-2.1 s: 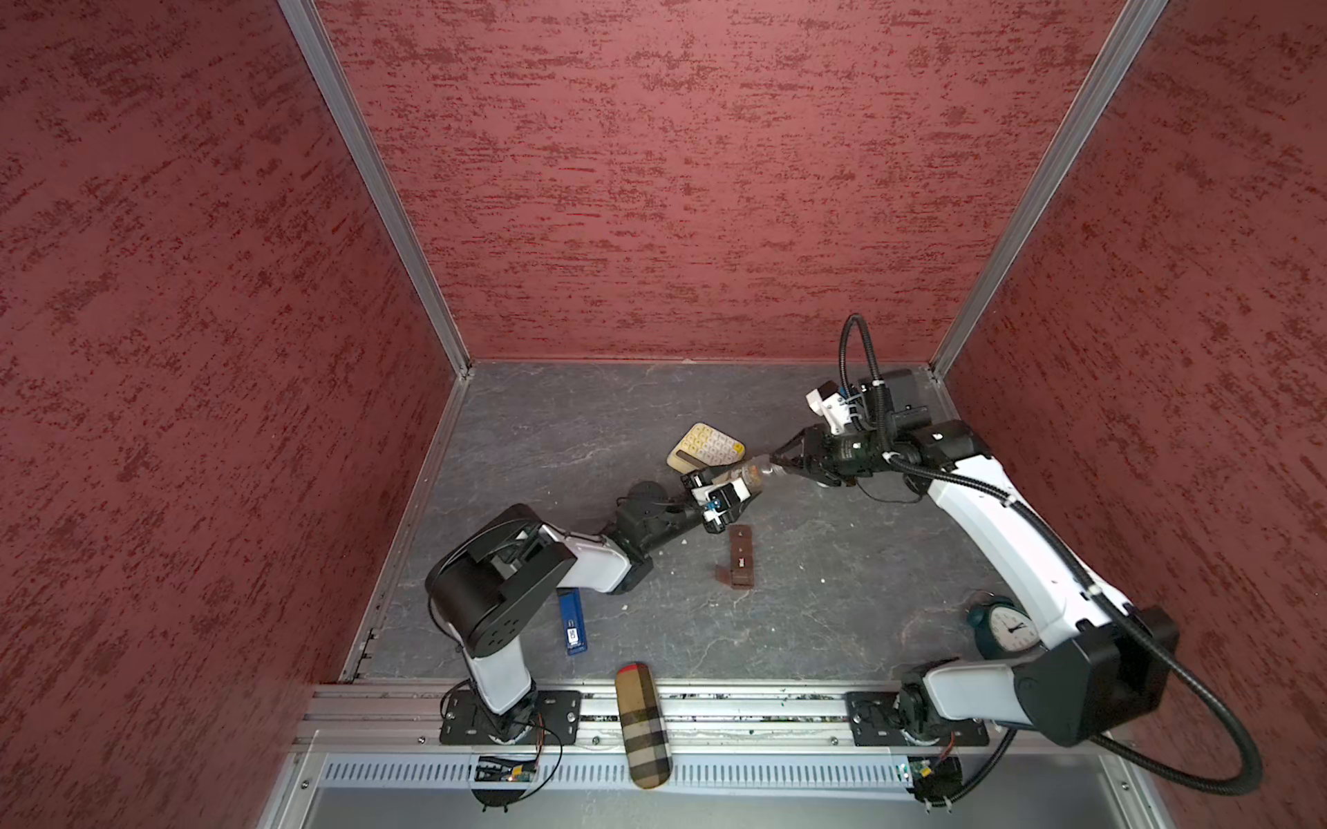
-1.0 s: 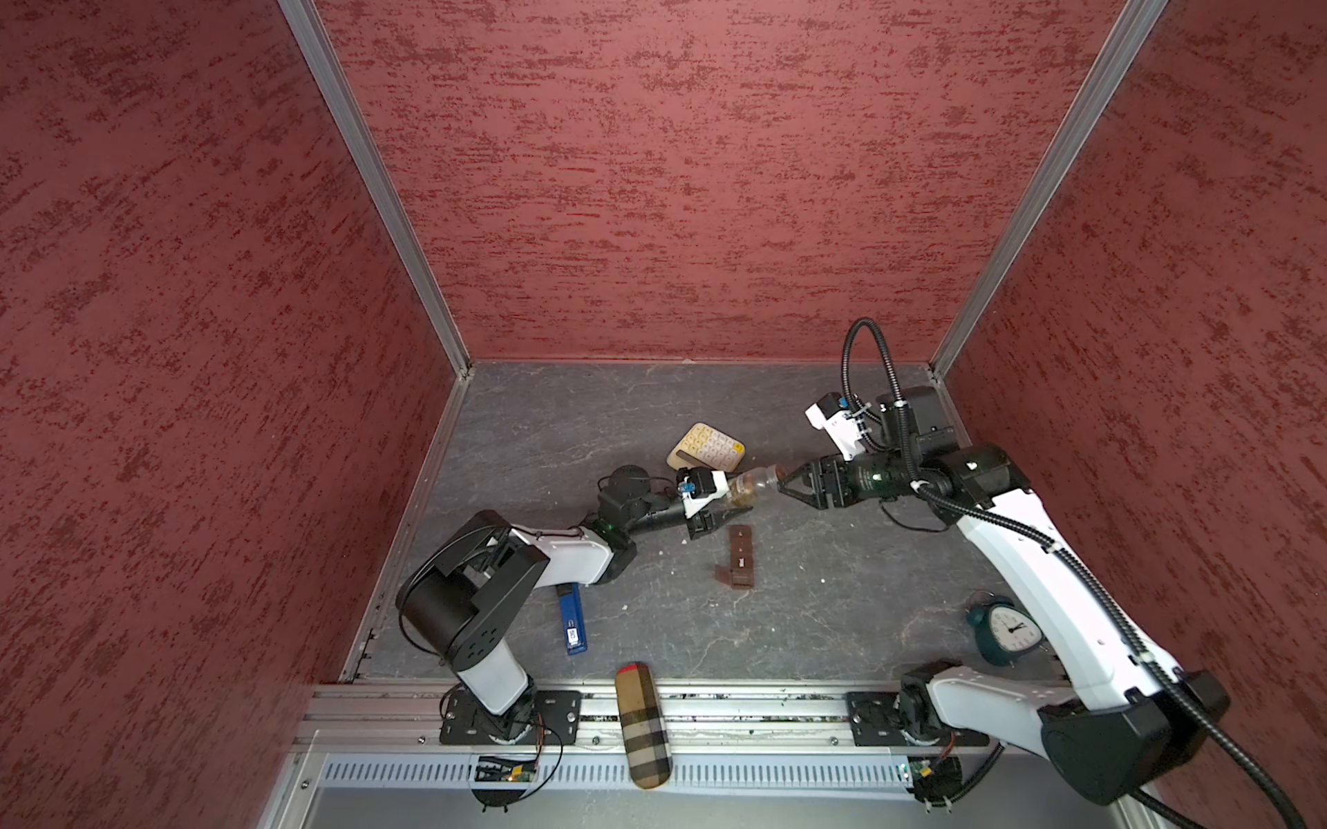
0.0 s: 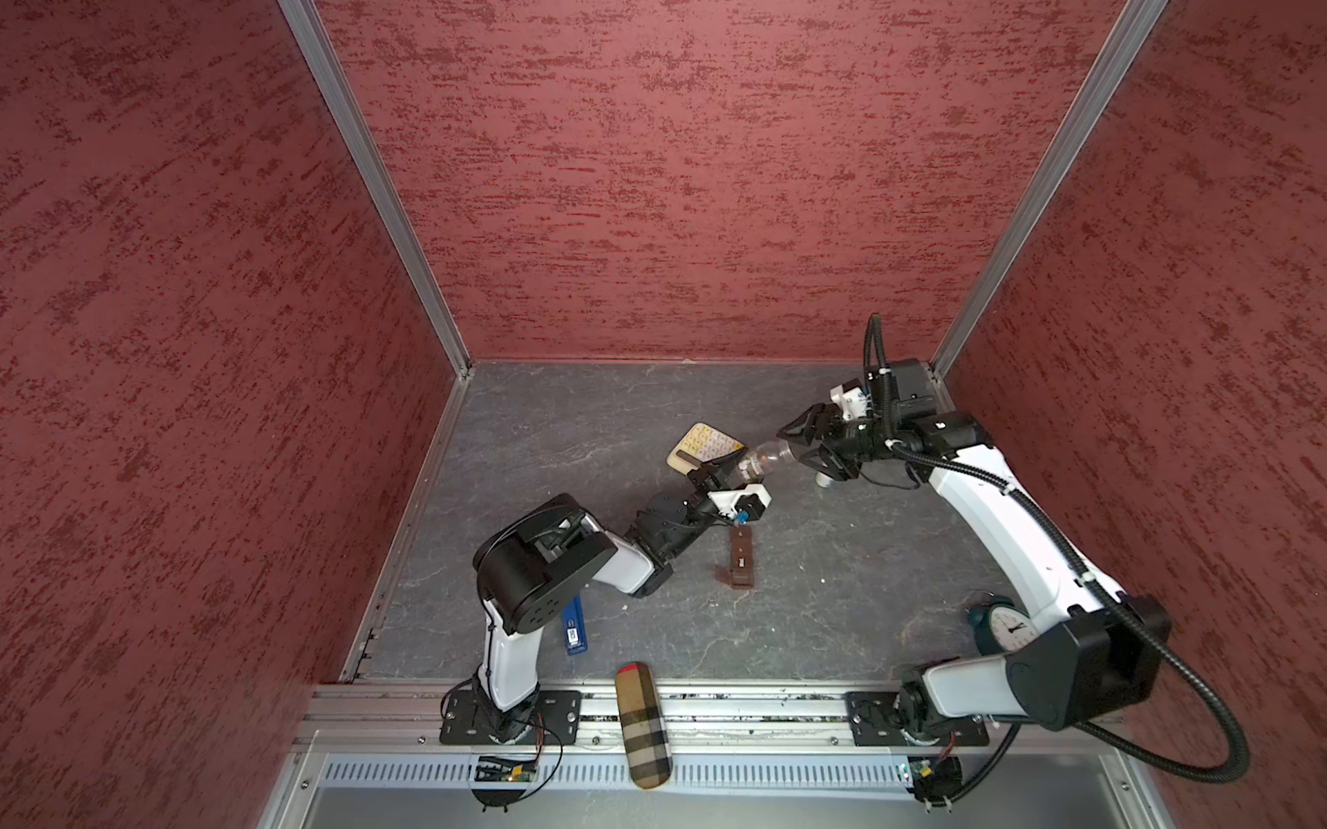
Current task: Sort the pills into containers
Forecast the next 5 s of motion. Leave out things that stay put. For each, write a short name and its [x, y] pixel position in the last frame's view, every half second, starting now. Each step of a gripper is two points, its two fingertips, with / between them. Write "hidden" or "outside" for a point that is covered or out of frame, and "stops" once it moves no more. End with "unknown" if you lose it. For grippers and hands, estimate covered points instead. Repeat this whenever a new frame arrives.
clear pill bottle: [763, 458] [761, 460] [761, 462] [764, 481] [755, 494] [741, 500] [728, 505] [719, 508] stops
orange bottle cap: [792, 446] [790, 450] [790, 450] [793, 472] [800, 480] hidden hidden hidden hidden hidden hidden
robot's left gripper: [747, 450]/[761, 471] [748, 450]/[762, 472] [748, 452]/[762, 474] [758, 469]/[769, 498] [738, 487]/[746, 515] [717, 488]/[729, 515] [707, 501]/[722, 529] [700, 505]/[717, 532] stops
robot's right gripper: [781, 433]/[800, 456] [780, 444]/[795, 462] [781, 447]/[792, 460] [790, 476]/[802, 477] [794, 490]/[803, 480] [815, 482]/[830, 480] [840, 562]/[859, 569] [822, 562]/[841, 569] stops

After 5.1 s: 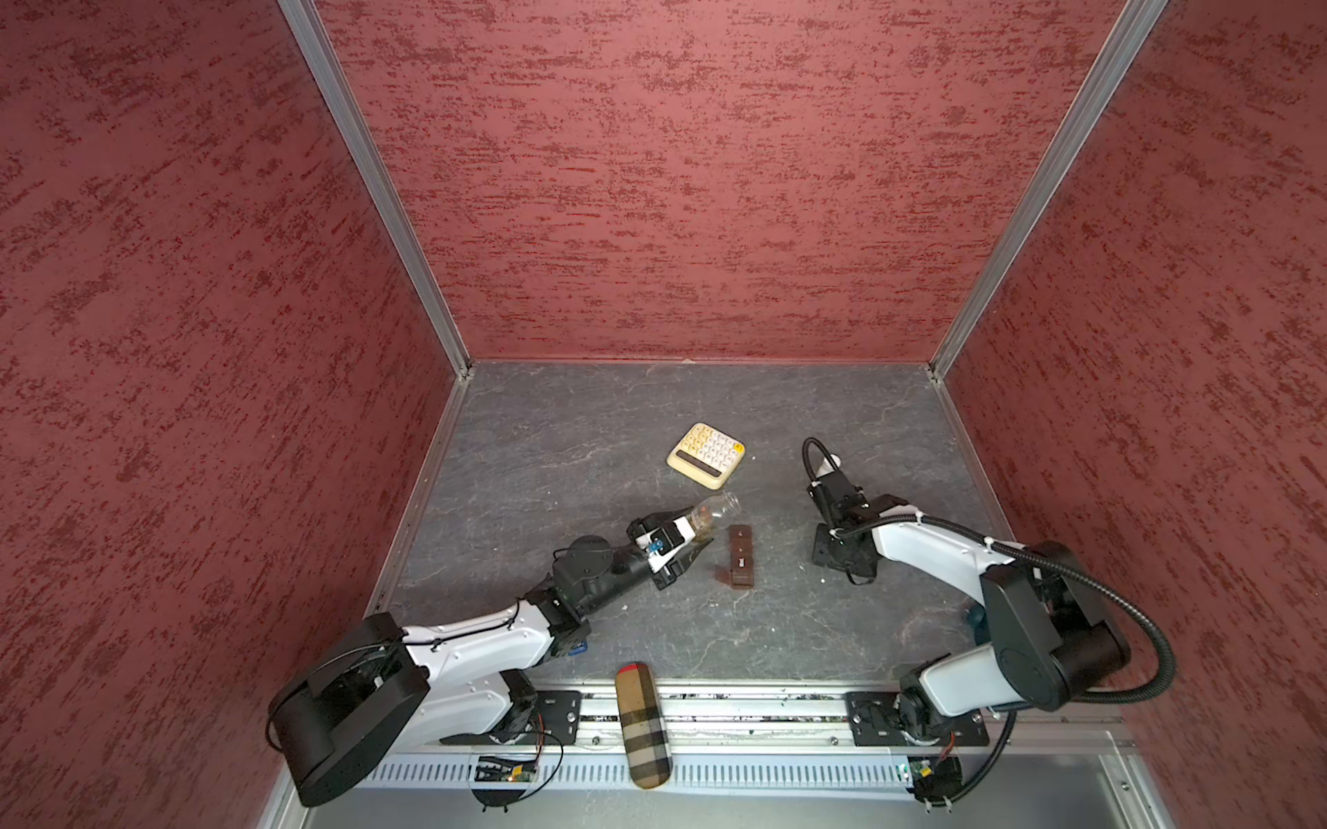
clear pill bottle: [713, 510] [721, 525] [728, 541] [733, 555] stops
robot's left gripper: [694, 510]/[710, 537] [702, 515]/[717, 544] [719, 531]/[729, 561] [711, 553]/[718, 582] [704, 561]/[710, 589] stops
robot's right gripper: [823, 556]/[850, 563] [820, 515]/[852, 524] [801, 520]/[804, 521] [789, 533]/[790, 533] [787, 536]/[787, 536] [784, 538]/[784, 538] [774, 541]/[774, 541] [780, 562]/[780, 562] [769, 589]/[769, 589] [758, 605]/[758, 605] [757, 602]/[757, 602]

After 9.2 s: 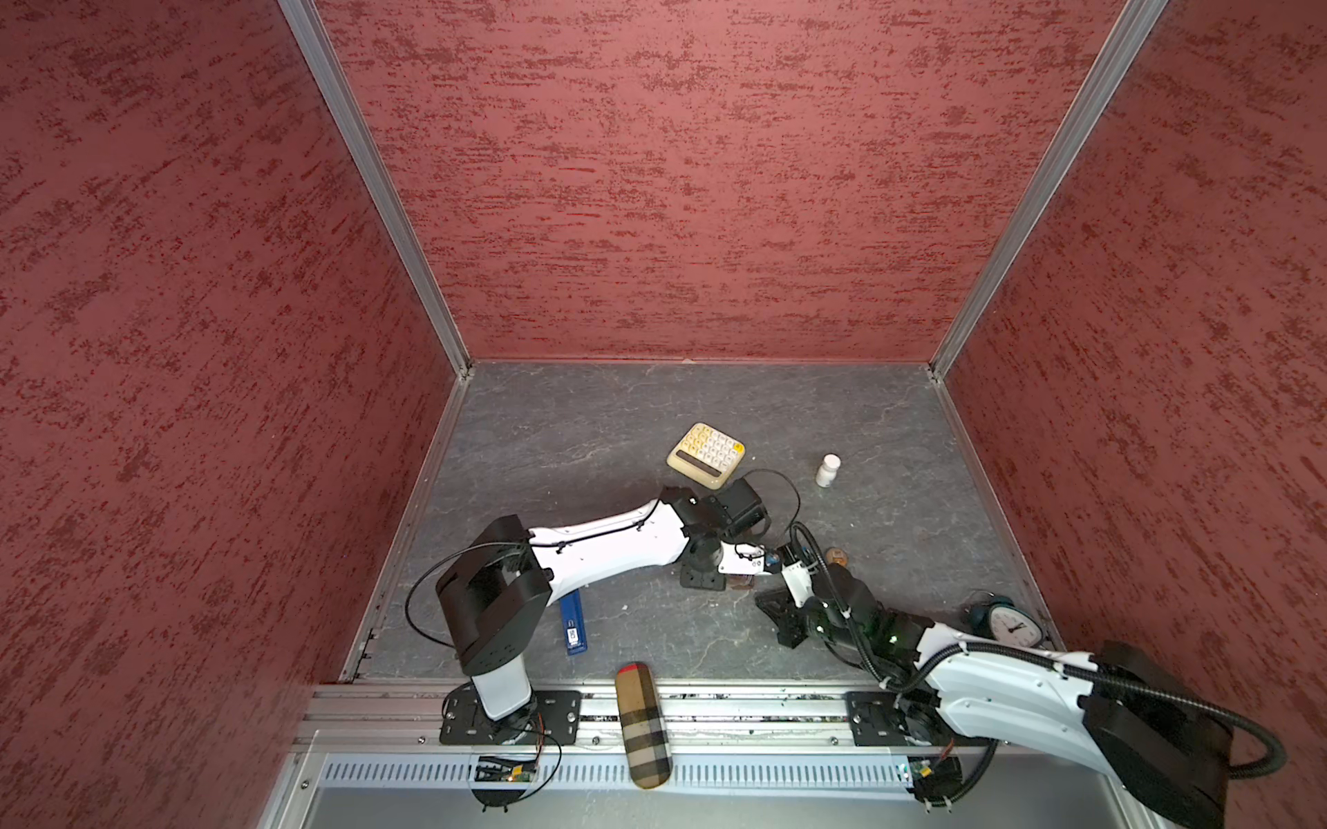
clear pill bottle: hidden hidden hidden hidden [738, 560] [734, 551] [743, 516] [757, 487] [764, 485] [764, 501] [762, 514]
robot's left gripper: [713, 553]/[710, 582] [713, 553]/[709, 581] [714, 551]/[710, 579] [719, 547]/[715, 575] [710, 553]/[707, 582] [706, 543]/[709, 572] [723, 512]/[735, 540] [745, 476]/[761, 503] [751, 475]/[767, 503] [749, 491]/[764, 521] [749, 505]/[763, 536]
robot's right gripper: [757, 602]/[757, 602] [757, 603]/[757, 603] [757, 603]/[757, 603] [758, 599]/[758, 599] [764, 590]/[764, 590] [776, 566]/[776, 566] [796, 538]/[796, 538] [811, 520]/[817, 522] [825, 517]/[844, 526] [833, 529]/[862, 543] [824, 541]/[855, 555]

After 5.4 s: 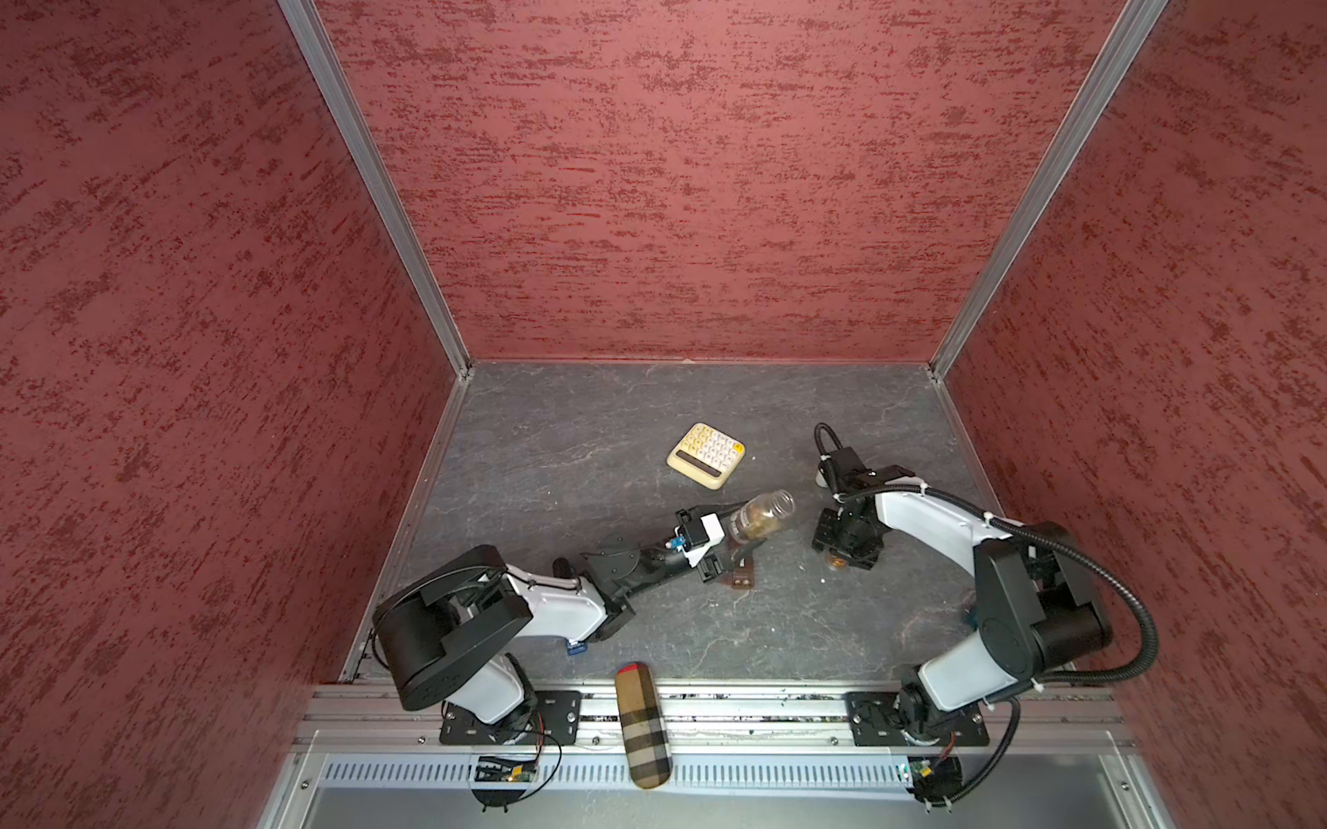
clear pill bottle: [761, 514] [761, 514] [761, 514] [756, 510] [750, 485] [748, 458] [757, 457] [757, 467] stops
orange bottle cap: [838, 558] [838, 558] [838, 558] [839, 555] [829, 506] [809, 451] [793, 448] [789, 456] [787, 463] stops
robot's left gripper: [749, 505]/[763, 536] [748, 504]/[763, 535] [748, 504]/[763, 535] [746, 503]/[761, 534] [732, 471]/[747, 498] [736, 450]/[748, 476] [745, 452]/[754, 479] [749, 458]/[757, 486] [752, 461]/[759, 489] stops
robot's right gripper: [821, 550]/[850, 562] [824, 555]/[848, 564] [827, 555]/[848, 563] [828, 556]/[847, 563] [823, 494]/[841, 503] [809, 434]/[823, 445] [789, 439]/[802, 450] [786, 449]/[800, 460] [783, 456]/[796, 466] stops

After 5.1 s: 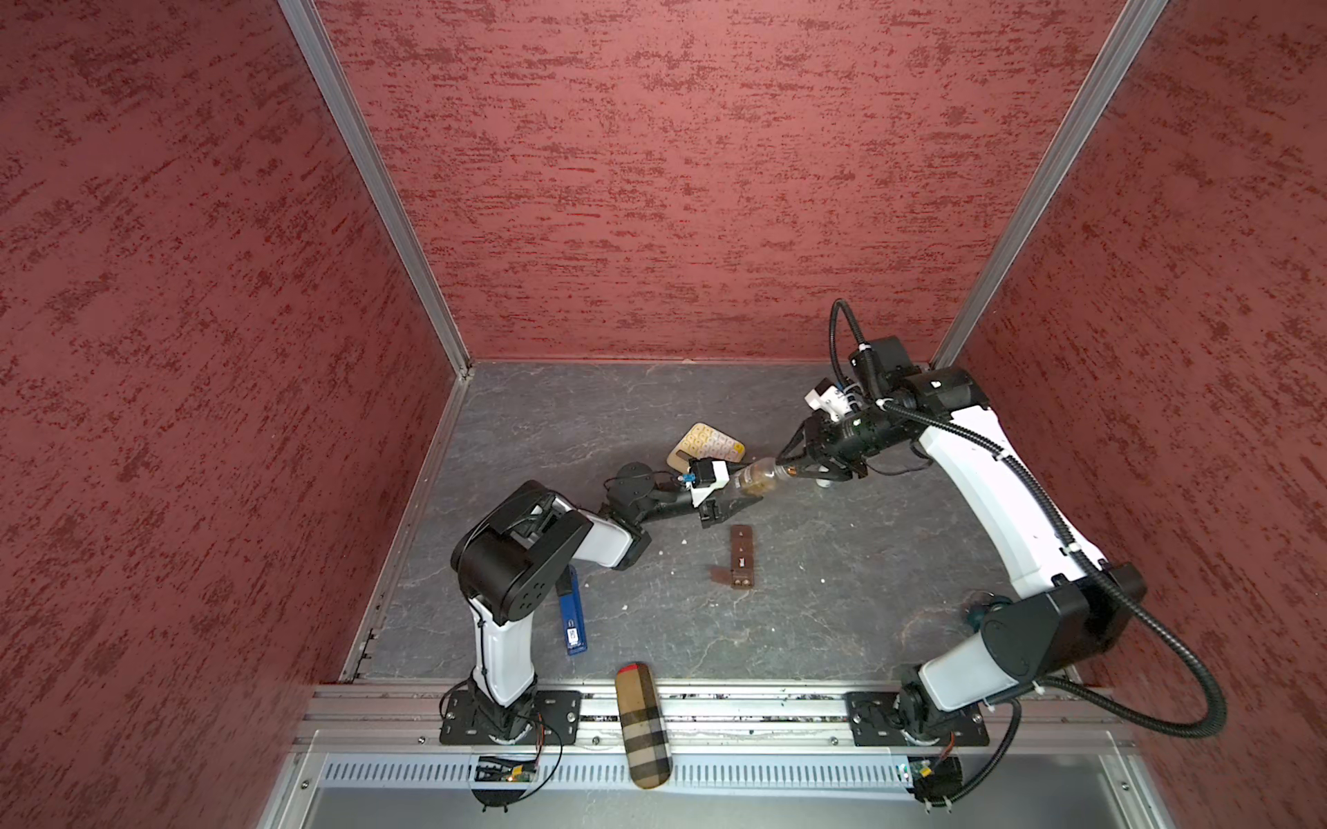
robot's right gripper: [781, 461]/[797, 470] [776, 459]/[790, 471] [779, 456]/[794, 473] [781, 456]/[799, 475] [783, 440]/[807, 464] [775, 437]/[801, 458] [764, 445]/[790, 462] [771, 456]/[800, 472] [765, 435]/[796, 449] [763, 439]/[791, 452] [764, 456]/[793, 467]

